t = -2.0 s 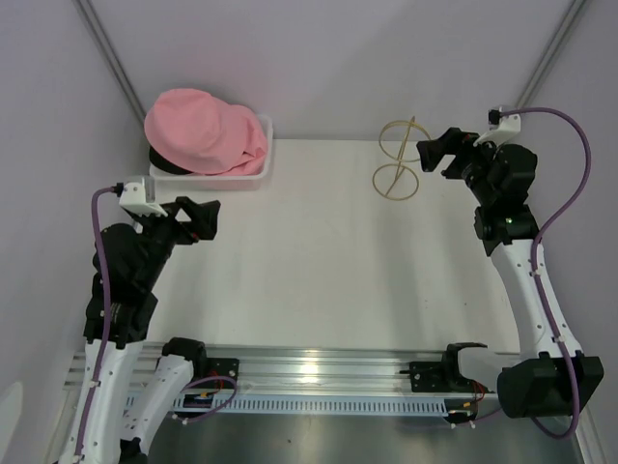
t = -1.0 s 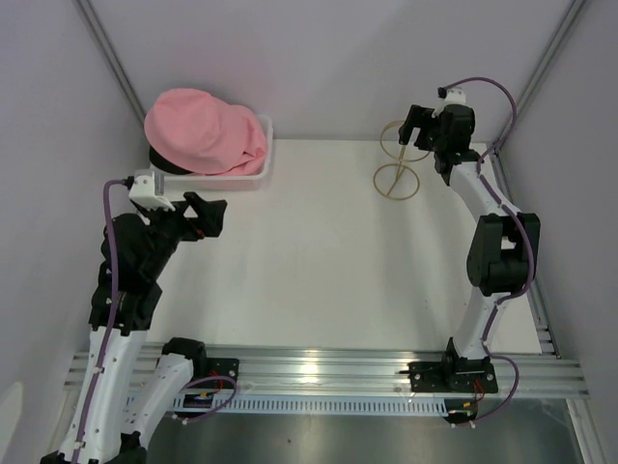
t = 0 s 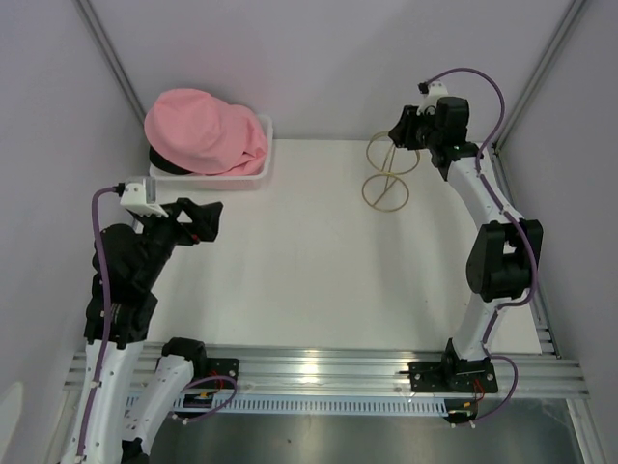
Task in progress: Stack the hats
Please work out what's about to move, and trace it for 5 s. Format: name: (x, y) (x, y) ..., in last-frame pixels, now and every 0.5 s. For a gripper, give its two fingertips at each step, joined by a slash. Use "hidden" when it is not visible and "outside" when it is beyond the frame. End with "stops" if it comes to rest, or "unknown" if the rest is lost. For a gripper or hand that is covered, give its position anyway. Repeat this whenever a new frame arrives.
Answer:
gold wire hat stand: (390, 169) (371, 193) (349, 220) (327, 247) (326, 247) (326, 247) (326, 247) (326, 247) (326, 247) (326, 247) hidden
pink bucket hat: (196, 131) (196, 131) (196, 131) (196, 131) (196, 131) (196, 131) (196, 131) (196, 131) (261, 156) (315, 203) (324, 227)
robot's left gripper: (184, 202)/(219, 201) (184, 203)/(219, 202) (183, 206)/(217, 203) (181, 207)/(216, 203) (184, 203)/(218, 196) (177, 94)/(211, 80) (195, 121)/(227, 116) (206, 119)/(206, 119) (254, 100)/(254, 100) (305, 166)/(305, 166) (328, 214)/(328, 214)
robot's right gripper: (390, 135)/(400, 134) (347, 166)/(358, 162) (313, 210)/(324, 205) (307, 246)/(333, 235) (313, 198)/(343, 182) (382, 150)/(413, 150) (387, 153)/(419, 154) (383, 157)/(415, 159) (420, 142)/(452, 150) (434, 165)/(468, 172) (429, 185)/(462, 192)

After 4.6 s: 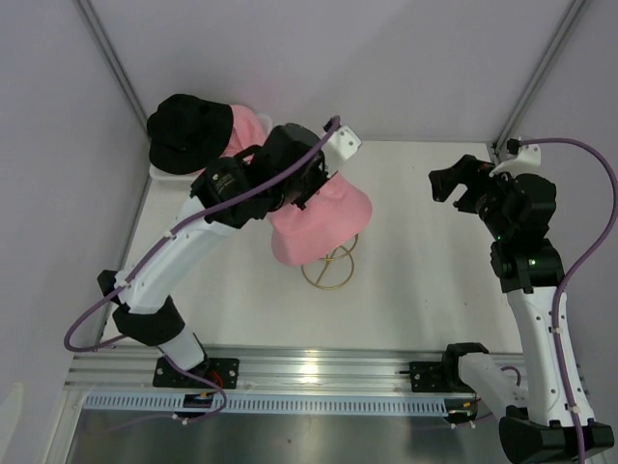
pink bucket hat: (319, 217) (325, 229) (332, 242) (335, 248) stops
robot's left gripper: (309, 178)/(309, 178) (333, 215)/(335, 219) (277, 171)/(314, 189) (220, 193)/(251, 182) (227, 199)/(256, 188) (236, 208)/(263, 196) (246, 225)/(269, 211) (245, 226)/(267, 210) (167, 115)/(197, 96) (175, 117)/(206, 110) (186, 121)/(195, 119)
robot's right gripper: (433, 172)/(466, 179) (427, 189)/(459, 196) (406, 197)/(435, 201) (378, 219)/(400, 227) (370, 221)/(371, 222) (368, 240)/(368, 240) (370, 235)/(370, 235) (364, 233)/(383, 236) (428, 173)/(457, 185) (417, 175)/(446, 185) (409, 174)/(437, 184)

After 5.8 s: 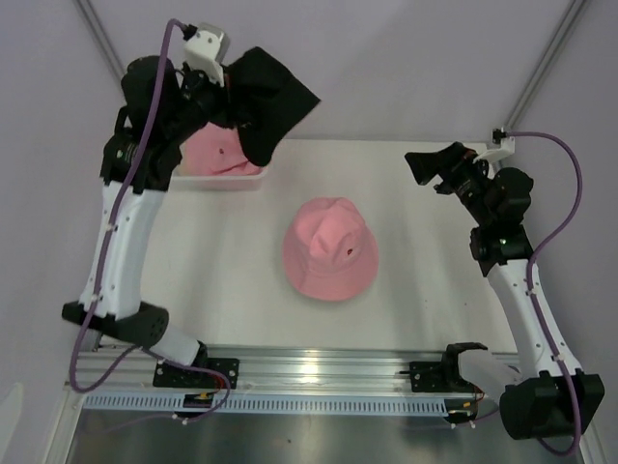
pink bucket hat: (330, 249) (330, 249) (332, 249) (332, 249) (333, 249) (338, 248) (344, 245) (347, 241) stops
black bucket hat: (267, 103) (315, 192) (331, 202) (332, 205) (333, 210) (335, 219) (335, 233) (335, 242) (334, 241) (334, 239) (338, 237)
robot's left gripper: (244, 92)/(244, 92) (304, 184)/(304, 184) (327, 183)/(327, 183) (331, 183)/(331, 183) (330, 189)/(330, 189) (327, 200)/(327, 200) (323, 223)/(323, 223) (324, 233)/(326, 235) (331, 223)/(334, 227) (324, 211)/(343, 228) (239, 196)/(269, 192)
robot's right gripper: (408, 154)/(431, 159) (408, 194)/(418, 199) (383, 224)/(396, 222) (376, 247)/(401, 233) (354, 229)/(380, 211) (385, 199)/(421, 193) (386, 195)/(420, 194) (403, 171)/(430, 178) (376, 218)/(390, 229) (376, 223)/(376, 223) (387, 219)/(387, 219)

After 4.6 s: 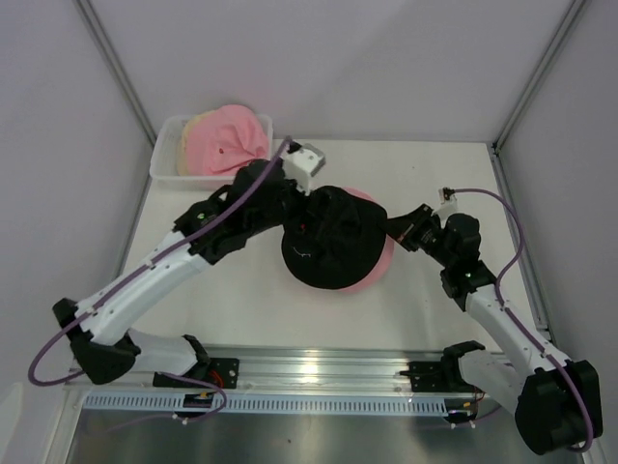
black bucket hat: (334, 238) (339, 237) (343, 235) stops
robot's left gripper: (299, 194)/(331, 216) (249, 219)/(274, 209) (285, 228)/(296, 218) (293, 231)/(303, 222) (305, 228)/(305, 228) (307, 232)/(307, 232) (304, 234)/(304, 234) (308, 236)/(308, 236) (301, 241)/(303, 240) (266, 220)/(291, 218) (200, 153)/(231, 140)
robot's right gripper: (379, 222)/(379, 222) (387, 224)/(387, 224) (388, 236)/(388, 236) (393, 234)/(393, 234) (391, 236)/(391, 236) (390, 239)/(390, 239) (389, 238)/(389, 238) (387, 237)/(387, 237) (386, 225)/(398, 231) (390, 189)/(406, 196) (382, 195)/(398, 202)

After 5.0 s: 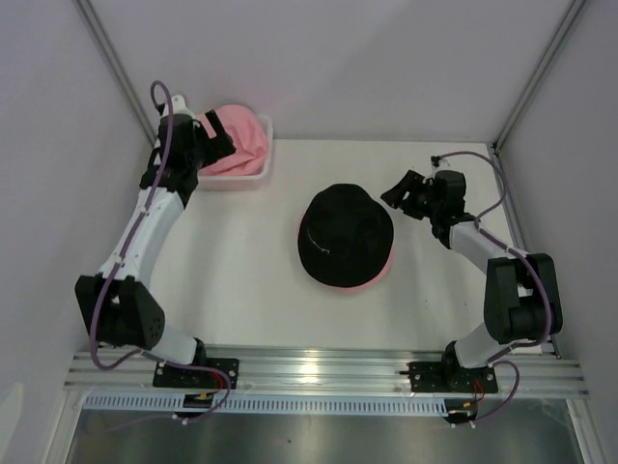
pink bucket hat: (226, 141) (226, 141) (226, 144) (237, 133) (269, 109) (319, 145) (336, 184) (346, 205) (344, 215) (341, 220) (340, 223)
robot's left gripper: (200, 153)/(231, 140) (233, 140)/(262, 136) (244, 159)/(263, 151) (251, 141)/(251, 141) (257, 104)/(257, 104) (307, 152)/(307, 152) (334, 180)/(334, 180) (342, 188)/(342, 188) (345, 188)/(345, 188) (348, 188)/(348, 188) (350, 191)/(350, 191)
robot's right gripper: (383, 195)/(398, 202) (418, 161)/(437, 170) (419, 161)/(440, 170) (416, 162)/(437, 171) (413, 148)/(435, 151) (400, 161)/(415, 157) (384, 180)/(397, 181) (388, 193)/(404, 199) (388, 205)/(406, 215) (390, 213)/(401, 221) (387, 214)/(395, 222)

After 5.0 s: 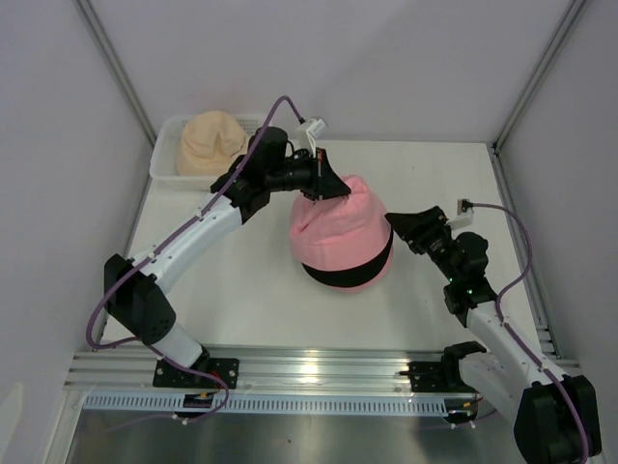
robot's left gripper: (350, 191)/(350, 191) (349, 194)/(349, 194) (348, 196)/(348, 196) (286, 184)/(308, 187) (267, 221)/(285, 212) (292, 218)/(300, 209) (298, 215)/(303, 209) (301, 218)/(301, 218) (300, 227)/(300, 227) (297, 230)/(299, 230) (237, 168)/(263, 160)
robot's right gripper: (387, 214)/(395, 222) (385, 219)/(391, 228) (384, 226)/(384, 226) (395, 228)/(395, 228) (395, 237)/(395, 237) (395, 239)/(395, 239) (392, 240)/(392, 240) (390, 239)/(390, 239) (389, 241)/(389, 241) (388, 235)/(390, 236) (414, 166)/(442, 174)

